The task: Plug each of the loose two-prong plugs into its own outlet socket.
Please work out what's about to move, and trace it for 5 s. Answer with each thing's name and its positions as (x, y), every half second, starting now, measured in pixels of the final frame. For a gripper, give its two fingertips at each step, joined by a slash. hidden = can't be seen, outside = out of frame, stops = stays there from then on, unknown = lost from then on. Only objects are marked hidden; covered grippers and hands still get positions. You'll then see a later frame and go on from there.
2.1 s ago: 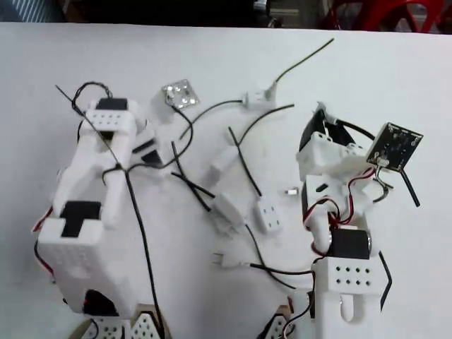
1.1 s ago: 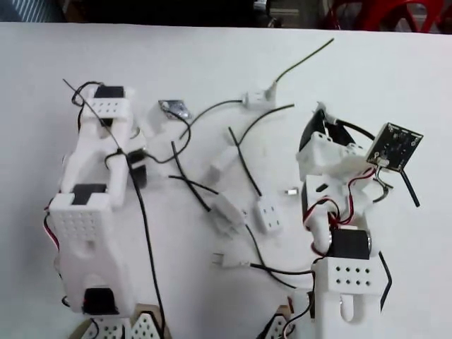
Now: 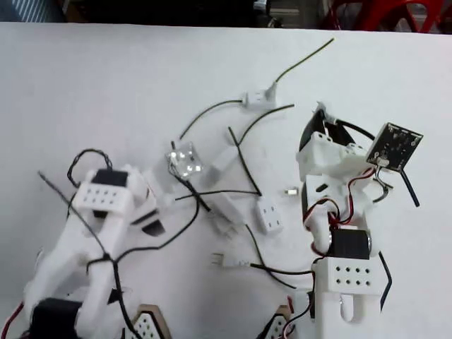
white outlet socket with black lead: (158, 205) (159, 205) (157, 197) (154, 184) (156, 182) (154, 172) (155, 165) (155, 154) (157, 150) (163, 170) (162, 171)
white outlet socket with black lead: (224, 162) (224, 162) (224, 162) (224, 162) (224, 162) (224, 162) (222, 152) (222, 150) stops
left gripper: (160, 232)/(150, 196) (164, 235)/(150, 195) (159, 220)/(145, 186) (153, 199)/(143, 174) (162, 204)/(152, 174) (158, 194)/(153, 166) (155, 186)/(153, 159) (155, 176)/(151, 150) (157, 172)/(150, 147) (165, 182)/(156, 162) (159, 170)/(149, 157)

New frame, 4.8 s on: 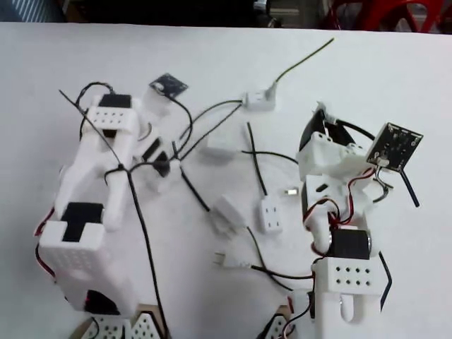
white outlet socket with black lead: (164, 174) (159, 168) (158, 169) stops
white two-prong plug with black lead: (323, 113) (315, 114) (233, 144) (168, 167) hidden hidden hidden hidden hidden hidden hidden
left gripper: (166, 174)/(155, 162) (149, 163)/(138, 150) (120, 169)/(102, 160) (97, 177)/(74, 171) (103, 192)/(79, 186) (107, 202)/(82, 196) stops
right gripper: (319, 110)/(329, 119) (311, 111)/(321, 121) (228, 146)/(240, 146) (160, 174)/(173, 167) (154, 178)/(167, 169) (151, 179)/(163, 171) (149, 180)/(162, 171) (147, 180)/(160, 172) (145, 180)/(157, 172) (144, 178)/(156, 170) (144, 176)/(157, 168)

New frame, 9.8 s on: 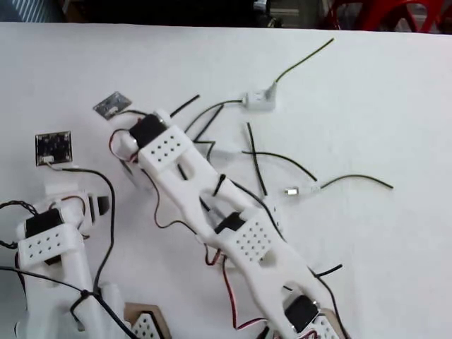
white outlet socket with black lead: (155, 172) (157, 174) (159, 175) (159, 176) (158, 176) (158, 176) (158, 166) (160, 146) (163, 140) (167, 133) (167, 131)
right gripper: (143, 182)/(156, 173) (146, 182)/(159, 174) (149, 183)/(162, 174) (149, 185)/(162, 177) (147, 188)/(160, 180) (147, 189)/(160, 181) (146, 177)/(159, 168) (150, 151)/(166, 141) (165, 140)/(184, 126) (179, 128)/(203, 112) (184, 156)/(211, 139)

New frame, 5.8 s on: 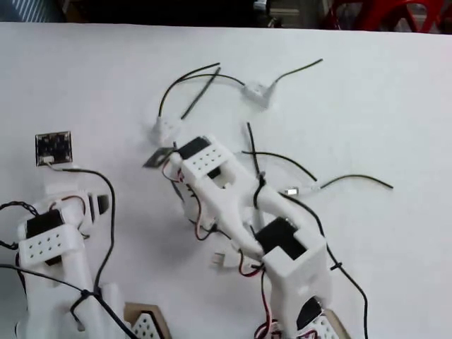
white two-prong plug with black lead: (201, 219) (197, 215) (194, 211) (193, 210) (194, 207) (198, 198) (201, 199) (204, 198) (208, 197) (208, 202) (202, 198)
white outlet socket with black lead: (234, 209) (235, 209) (236, 209) (236, 209) (236, 209) (240, 208) (242, 208) (243, 209) (245, 211) stops
right gripper: (188, 217)/(220, 201) (186, 214)/(219, 197) (185, 212)/(218, 194) (180, 216)/(213, 197) (182, 217)/(214, 199) (190, 206)/(223, 188) (194, 203)/(226, 187) (196, 201)/(227, 186) (200, 199)/(225, 186) (200, 206)/(220, 192) (197, 204)/(210, 194)

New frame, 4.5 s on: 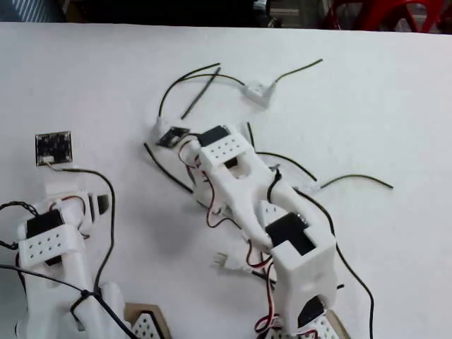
white two-prong plug with black lead: (208, 202) (202, 198) (204, 197) (202, 198) (202, 197) (201, 190) (214, 193) (204, 190) (211, 186) (264, 148) (282, 136)
left gripper: (108, 204)/(84, 198) (108, 204)/(84, 198) (108, 204)/(84, 198) (108, 204)/(84, 198) (108, 204)/(84, 198) (111, 202)/(86, 196) (132, 188)/(101, 182) (177, 161)/(134, 151) (191, 166)/(150, 151) (198, 170)/(172, 145) (214, 164)/(197, 137)
right gripper: (200, 206)/(220, 192) (197, 204)/(210, 194) (198, 203)/(212, 193) (197, 204)/(210, 194) (196, 203)/(209, 193) (195, 196)/(208, 185) (207, 199)/(221, 188) (196, 192)/(210, 184) (202, 187)/(217, 181) (256, 144)/(271, 147) (273, 130)/(289, 136)

